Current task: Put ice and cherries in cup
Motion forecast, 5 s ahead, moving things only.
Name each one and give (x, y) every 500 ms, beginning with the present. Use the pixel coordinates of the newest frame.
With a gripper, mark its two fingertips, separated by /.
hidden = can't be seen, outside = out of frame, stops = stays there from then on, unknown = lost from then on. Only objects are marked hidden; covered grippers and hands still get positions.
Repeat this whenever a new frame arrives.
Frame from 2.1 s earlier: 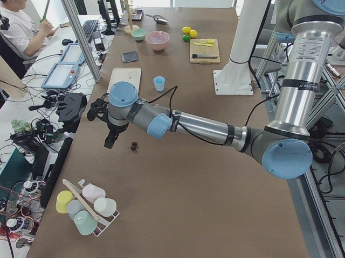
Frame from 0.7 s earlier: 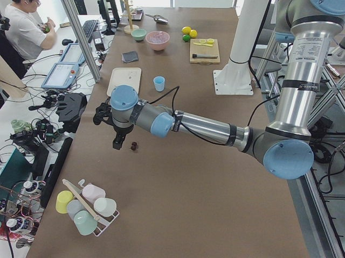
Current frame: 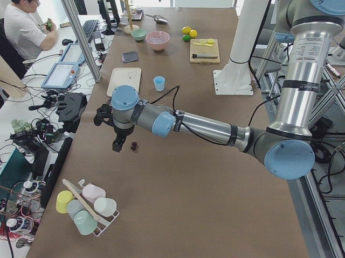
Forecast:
robot's left gripper: (119, 149)/(128, 132) (119, 150)/(127, 134) (117, 148)/(125, 132) (114, 147)/(123, 131) (112, 147)/(121, 131) (112, 148)/(121, 133) (111, 152)/(120, 136) stops
robot's right gripper: outside (154, 18)/(153, 14) (151, 31)/(149, 27) (152, 36)/(149, 31) (155, 40)/(152, 35) (156, 42)/(153, 37) (156, 43)/(153, 38) (155, 42)/(154, 39) (154, 39)/(153, 38) (153, 36)/(153, 35) (150, 40)/(150, 39)

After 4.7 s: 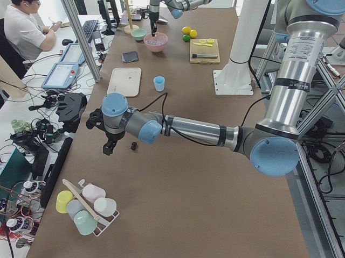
clear ice cube: (154, 36) (153, 50) (155, 61) (157, 72) (158, 78) hidden hidden hidden hidden hidden hidden
robot's right gripper: (152, 35)/(151, 34) (151, 48)/(151, 46) (155, 66)/(155, 64) (155, 75)/(155, 73) (156, 78)/(156, 76) (155, 76)/(155, 71) (155, 49)/(153, 43) (159, 37)/(155, 32) (159, 39)/(154, 34) (157, 42)/(153, 38) (157, 44)/(154, 40)

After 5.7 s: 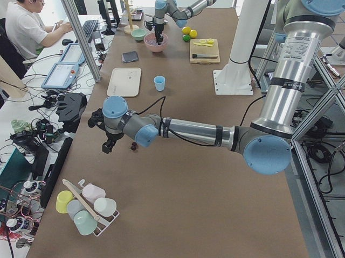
clear ice cube: (159, 44) (158, 42) (158, 41) (157, 53) (156, 66) (157, 74) (159, 77) (160, 80) hidden hidden hidden
robot's right gripper: (157, 45)/(156, 42) (157, 44)/(156, 42) (156, 40)/(154, 38) (153, 52)/(152, 50) (152, 68)/(152, 66) (155, 74)/(155, 72) (158, 77)/(158, 75) (158, 78)/(158, 75) (151, 67)/(150, 61) (147, 41)/(145, 35) (151, 30)/(148, 26)

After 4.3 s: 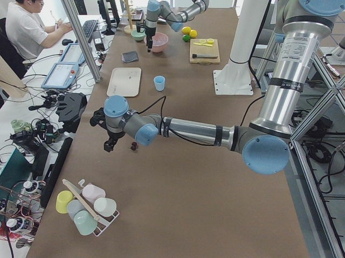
robot's right gripper: (147, 52)/(146, 46) (150, 31)/(147, 27) (151, 35)/(148, 31) (151, 39)/(148, 34) (150, 41)/(147, 36) (149, 42)/(146, 37) (149, 43)/(146, 38) (149, 44)/(146, 40) stops

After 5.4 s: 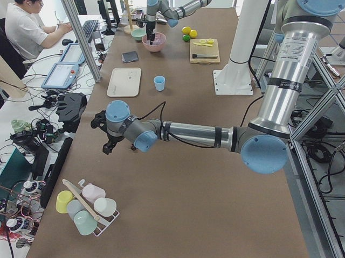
clear ice cube: (154, 42) (154, 42) (154, 42) (154, 42) (154, 42) (154, 42) (154, 42) (153, 43) (153, 44) (152, 45) (152, 52)
robot's left gripper: (110, 151)/(121, 138) (110, 151)/(121, 138) (110, 151)/(122, 137) (110, 150)/(122, 137) (111, 149)/(122, 136) (112, 149)/(124, 136) (113, 149)/(124, 136) (113, 150)/(124, 137) (113, 149)/(124, 136) (113, 147)/(124, 134) (114, 143)/(125, 130)
robot's right gripper: (149, 43)/(146, 40) (151, 44)/(147, 39) (152, 44)/(148, 39) (153, 44)/(150, 38) (153, 44)/(150, 39) (153, 43)/(150, 39) (152, 42)/(150, 40) (152, 42)/(151, 40) (151, 40)/(150, 39) (150, 39)/(149, 38) (151, 52)/(151, 50)

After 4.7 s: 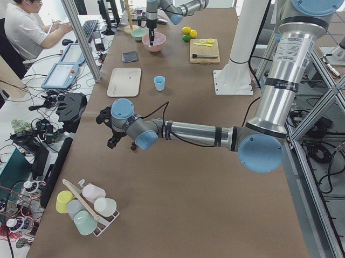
clear ice cube: (151, 45) (152, 57) (155, 64) (158, 71) (159, 76) (159, 79) hidden hidden hidden hidden hidden
robot's left gripper: (114, 146)/(125, 133) (114, 142)/(125, 130) (116, 138)/(127, 127) (117, 138)/(129, 127) (117, 138)/(129, 127) (118, 138)/(129, 127) (118, 136)/(129, 125) (124, 134)/(135, 125) (127, 142)/(138, 132) (124, 145)/(134, 135) (123, 148)/(133, 138)
robot's right gripper: (150, 44)/(149, 43) (152, 57)/(151, 55) (153, 67)/(153, 65) (155, 73)/(155, 71) (158, 76)/(158, 74) (157, 78)/(157, 76) (158, 79)/(157, 73) (153, 59)/(152, 53) (155, 29)/(152, 24) (164, 16)/(160, 12) (171, 12)/(167, 9)

